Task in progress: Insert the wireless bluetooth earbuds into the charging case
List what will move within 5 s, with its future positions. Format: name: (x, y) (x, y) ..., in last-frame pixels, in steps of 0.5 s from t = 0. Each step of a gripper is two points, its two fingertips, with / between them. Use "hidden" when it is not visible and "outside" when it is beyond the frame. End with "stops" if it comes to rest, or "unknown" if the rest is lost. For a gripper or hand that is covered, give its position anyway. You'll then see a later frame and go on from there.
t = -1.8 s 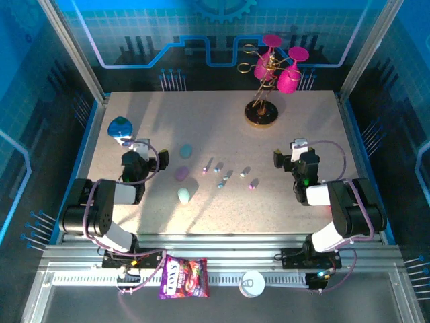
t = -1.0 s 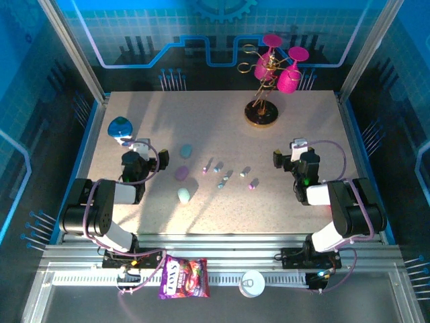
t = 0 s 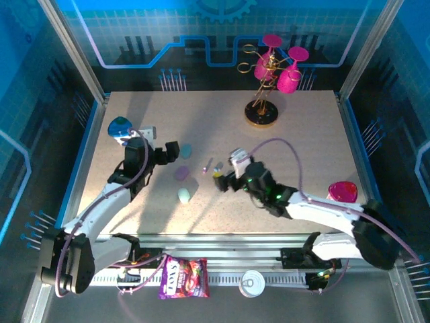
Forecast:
mint green charging case: (183, 195) (183, 195) (183, 195) hidden hidden hidden hidden hidden hidden hidden (271, 190)
robot's left gripper: (151, 145)/(174, 143) (145, 159)/(165, 151) (145, 159)/(166, 151) (145, 159)/(166, 151) (146, 160)/(166, 152) (152, 159)/(173, 154) (181, 154)/(201, 164) (201, 161)/(217, 179) stops
robot's right gripper: (217, 172)/(238, 159) (176, 200)/(194, 183) (181, 199)/(197, 188) (182, 193)/(198, 185) (184, 193)/(196, 187) (194, 190)/(203, 186) (254, 180)/(263, 182) (265, 186)/(279, 190) (265, 178)/(286, 185) (260, 178)/(283, 184) (263, 186)/(278, 188)

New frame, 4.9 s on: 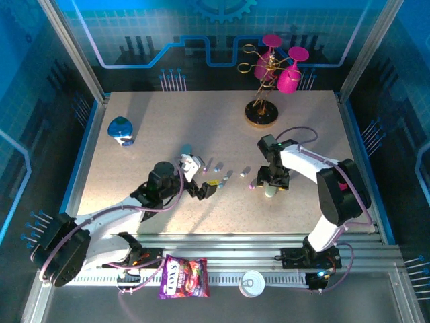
mint green charging case: (271, 190) (270, 190) (269, 190) (269, 191) (266, 190) (262, 189) (259, 187) (259, 185) (259, 184) (251, 180) (242, 175)
robot's left gripper: (203, 162)/(218, 181) (205, 162)/(219, 180) (208, 162)/(221, 181) (212, 160)/(225, 180) (225, 165)/(239, 186) (249, 181)/(260, 202) (254, 178)/(263, 196) (255, 181)/(261, 192) (256, 181)/(261, 190) (253, 184)/(258, 192) (241, 173)/(246, 181)
robot's right gripper: (263, 186)/(279, 188) (265, 186)/(277, 188) (264, 184)/(273, 186) (263, 185)/(273, 187) (263, 178)/(272, 181) (260, 181)/(267, 186) (257, 180)/(262, 187) (257, 177)/(262, 183) (257, 176)/(262, 182) (254, 168)/(266, 182) (258, 168)/(274, 165)

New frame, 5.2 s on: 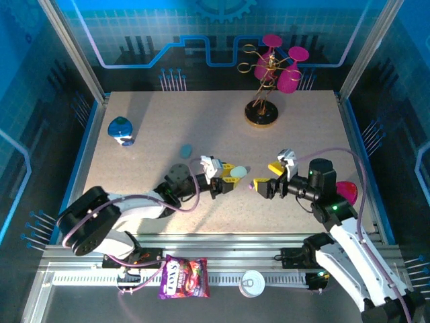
mint green charging case: (238, 173) (234, 177) (230, 181) (227, 182) (228, 181) (229, 181) (230, 181) (229, 180) (229, 180) (228, 180) (225, 178)
robot's left gripper: (236, 170)/(239, 178) (228, 178)/(228, 187) (229, 181)/(227, 190) (229, 175)/(226, 191) (227, 171)/(226, 188) (228, 176)/(227, 189) (228, 179)/(227, 188) (227, 180)/(227, 188) stops
robot's right gripper: (255, 179)/(268, 167) (243, 198)/(246, 176) (231, 194)/(231, 180) (230, 189)/(230, 181) (231, 188)/(231, 180) (231, 188)/(231, 180) (231, 187)/(232, 180) (233, 189)/(234, 175) (235, 183)/(239, 167) (237, 175)/(247, 156) (245, 174)/(258, 153)

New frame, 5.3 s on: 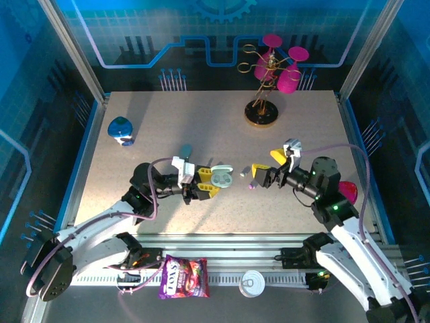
robot's right gripper: (254, 165)/(270, 153) (244, 169)/(261, 166) (239, 168)/(248, 163) (240, 173)/(245, 169) (239, 177)/(242, 173) (240, 175)/(243, 172) (240, 176)/(243, 173) (241, 176)/(242, 174) (245, 169)/(247, 169) (241, 170)/(242, 171) (240, 166)/(241, 167)

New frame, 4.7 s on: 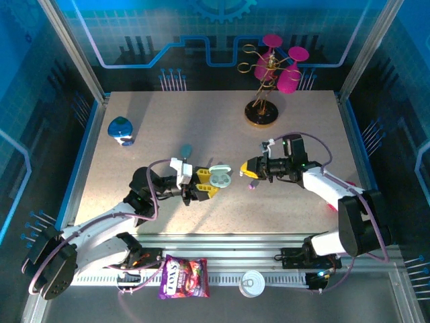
mint green charging case: (220, 177) (220, 176) (220, 176) (221, 169) (222, 160) stops
mint green earbud: (241, 174) (239, 170) (239, 168) (235, 166) (228, 163) (221, 162) stops
robot's left gripper: (218, 177)/(219, 186) (219, 177)/(220, 186) (219, 177)/(219, 185) (218, 169)/(220, 177) (220, 160)/(223, 168) (220, 158)/(224, 166) (221, 159)/(224, 166) (222, 160)/(225, 167) (223, 160)/(226, 168) (224, 161)/(226, 169) (222, 157)/(225, 165)
robot's right gripper: (242, 169)/(243, 170) (240, 166)/(240, 167) (240, 164)/(240, 165) (244, 160)/(244, 161) (231, 157)/(231, 158) (224, 157)/(224, 157) (221, 158)/(222, 158) (222, 159)/(224, 160) (223, 157)/(225, 157) (223, 157)/(226, 157) (227, 161)/(232, 160)

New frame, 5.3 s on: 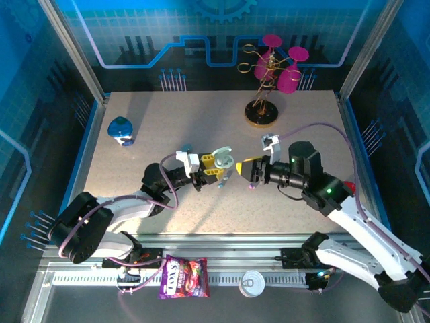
mint green earbud: (225, 178) (225, 178) (226, 179) (228, 182) (231, 184) (232, 185) (232, 186) (230, 187) hidden hidden hidden
robot's right gripper: (238, 165)/(245, 162) (254, 170)/(263, 172) (223, 173)/(233, 174) (213, 171)/(222, 171) (218, 177)/(228, 176) (223, 173)/(233, 171) (225, 181)/(236, 179) (220, 186)/(230, 183) (215, 184)/(223, 181) (228, 188)/(236, 190) (226, 186)/(233, 189)

